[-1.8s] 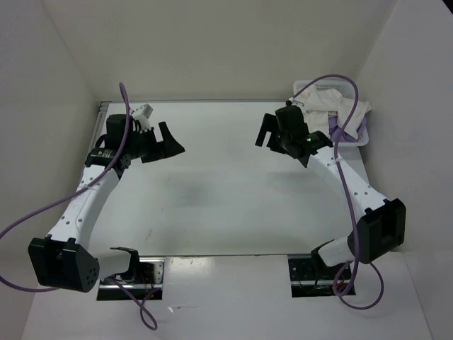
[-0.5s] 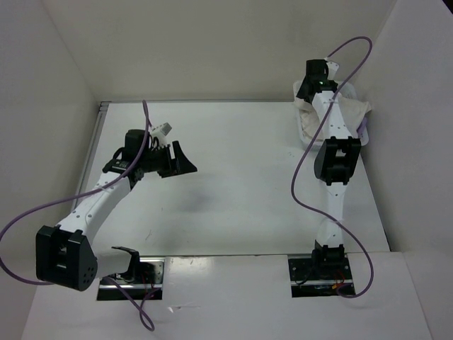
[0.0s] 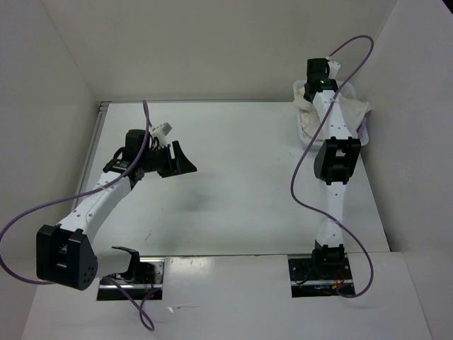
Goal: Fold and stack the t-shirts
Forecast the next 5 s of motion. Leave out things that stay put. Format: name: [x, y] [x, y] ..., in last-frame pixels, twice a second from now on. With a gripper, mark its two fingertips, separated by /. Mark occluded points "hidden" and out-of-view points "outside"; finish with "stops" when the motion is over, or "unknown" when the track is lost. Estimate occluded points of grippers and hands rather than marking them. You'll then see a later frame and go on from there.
white t-shirt: [331, 115] [331, 115] [331, 115] [286, 114] [251, 132] [239, 173] [234, 181] [234, 181] [234, 181] [217, 178] [212, 174]
robot's left gripper: [186, 171]/[197, 169] [184, 170]/[196, 168] [185, 163]/[196, 161] [177, 149]/[187, 144] [157, 146]/[170, 137] [174, 170]/[190, 166] [232, 162]/[249, 169] [250, 156]/[267, 167] [255, 152]/[255, 152] [184, 120]/[184, 120] [179, 113]/[179, 113]
robot's right gripper: [316, 100]/[316, 100] [309, 106]/[318, 109] [315, 97]/[315, 97] outside [267, 53]/[267, 53] [259, 85]/[259, 85] [269, 119]/[273, 121] [278, 187]/[288, 195] [267, 204]/[277, 213] [260, 211]/[273, 221] [252, 171]/[252, 171]

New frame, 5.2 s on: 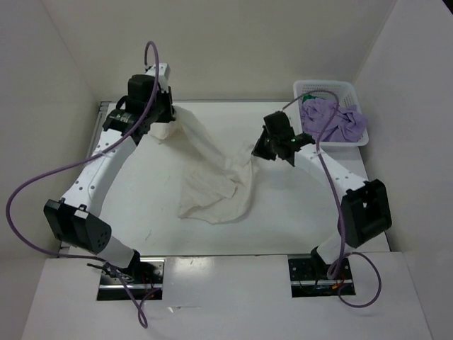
white t-shirt: [211, 172] [208, 159] [206, 145] [205, 140] [209, 153] [209, 159] [205, 158] [202, 157] [203, 157] [211, 152] [214, 150]
robot's left gripper: [173, 110]/[173, 110] [115, 35]/[115, 35] [133, 134]/[133, 134] [81, 45]/[81, 45] [93, 45]/[93, 45] [148, 102]/[148, 102] [126, 116]/[136, 110] [139, 157]/[145, 153] [128, 177]/[135, 169] [125, 185]/[130, 179] [124, 185]/[129, 180]
robot's right gripper: [253, 153]/[253, 153] [272, 33]/[272, 33] [275, 182]/[275, 182] [317, 64]/[317, 64] [301, 13]/[301, 13] [252, 75]/[252, 75] [259, 93]/[264, 95] [268, 176]/[276, 180] [275, 177]/[278, 179] [290, 148]/[293, 151] [283, 147]/[290, 153]

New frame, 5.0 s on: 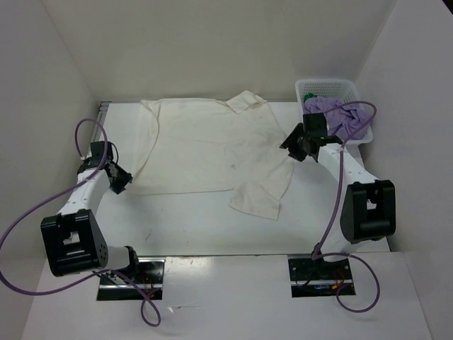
white t-shirt: [214, 150] [214, 150] [213, 150] [212, 150] [212, 149] [212, 149] [212, 133] [221, 119] [208, 142] [206, 127] [205, 117]
robot's left gripper: [125, 188]/[129, 183] [130, 200]/[135, 193] [132, 190]/[132, 190] [124, 170]/[124, 170] [129, 171]/[129, 171] [136, 171]/[136, 171] [136, 128]/[136, 128] [64, 49]/[64, 49] [108, 74]/[108, 74] [102, 54]/[102, 54] [103, 80]/[103, 80]
robot's right gripper: [281, 147]/[289, 154] [274, 157]/[282, 164] [273, 165]/[281, 171] [272, 195]/[281, 202] [265, 220]/[272, 225] [266, 216]/[266, 216] [274, 140]/[274, 140] [369, 39]/[369, 39] [281, 33]/[281, 33] [293, 15]/[293, 15] [302, 85]/[302, 85]

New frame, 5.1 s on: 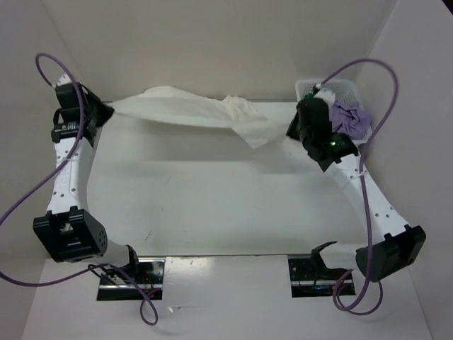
white t-shirt: [205, 115] [209, 151] [208, 156] [206, 153] [205, 150] [204, 149] [204, 149] [204, 149] [206, 153] [209, 159] [210, 161]
robot's left gripper: [111, 107]/[111, 107] [121, 177]/[121, 177] [121, 171]/[121, 171] [125, 161]/[125, 161] [110, 172]/[120, 159] [123, 195]/[127, 188] [124, 185]/[124, 185] [123, 183]/[123, 183] [121, 190]/[121, 190] [120, 200]/[123, 195] [130, 178]/[131, 176]
robot's right gripper: [294, 124]/[294, 124] [291, 190]/[291, 190] [274, 162]/[274, 162] [267, 128]/[267, 128] [261, 125]/[266, 127] [290, 167]/[295, 170] [285, 169]/[290, 172] [285, 172]/[285, 172] [292, 185]/[292, 185] [299, 186]/[299, 186] [282, 162]/[282, 162]

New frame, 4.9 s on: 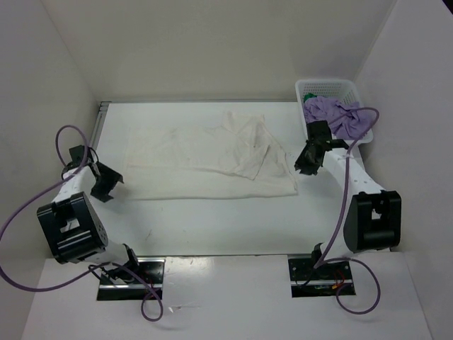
robot's left gripper: [114, 196]/[123, 183] [190, 167]/[191, 167] [187, 184]/[188, 183] [182, 187]/[184, 186] [182, 186]/[184, 185] [177, 180]/[179, 179] [177, 182]/[179, 180] [177, 183]/[180, 182] [177, 184]/[180, 182] [177, 184]/[179, 182] [194, 184]/[197, 183]
robot's right gripper: [297, 170]/[299, 172] [254, 171]/[254, 171] [252, 172]/[256, 174] [251, 173]/[255, 175] [234, 154]/[236, 155] [248, 156]/[248, 156] [251, 174]/[254, 175] [249, 176]/[250, 176] [238, 155]/[238, 155] [228, 143]/[233, 145] [256, 179]/[256, 179]

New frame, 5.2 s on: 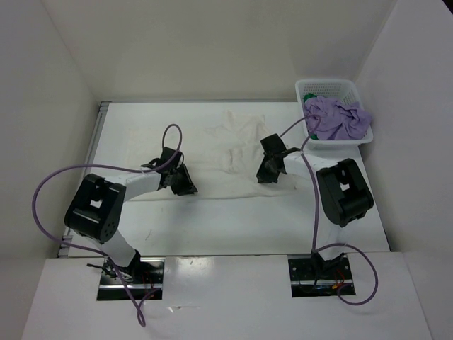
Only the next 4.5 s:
white t-shirt: [210, 161] [210, 171] stops
robot's left gripper: [194, 192]/[197, 191] [184, 218]/[188, 215] [158, 143]/[160, 141] [132, 128]/[138, 124] [129, 136]/[134, 133] [133, 135]/[133, 135] [133, 137]/[133, 137] [135, 138]/[135, 138] stops
robot's right gripper: [260, 181]/[260, 181] [274, 204]/[274, 204] [258, 150]/[258, 150] [253, 155]/[253, 155] [251, 155]/[251, 155] [250, 154]/[253, 155] [258, 123]/[266, 127] [265, 121]/[271, 123] stops

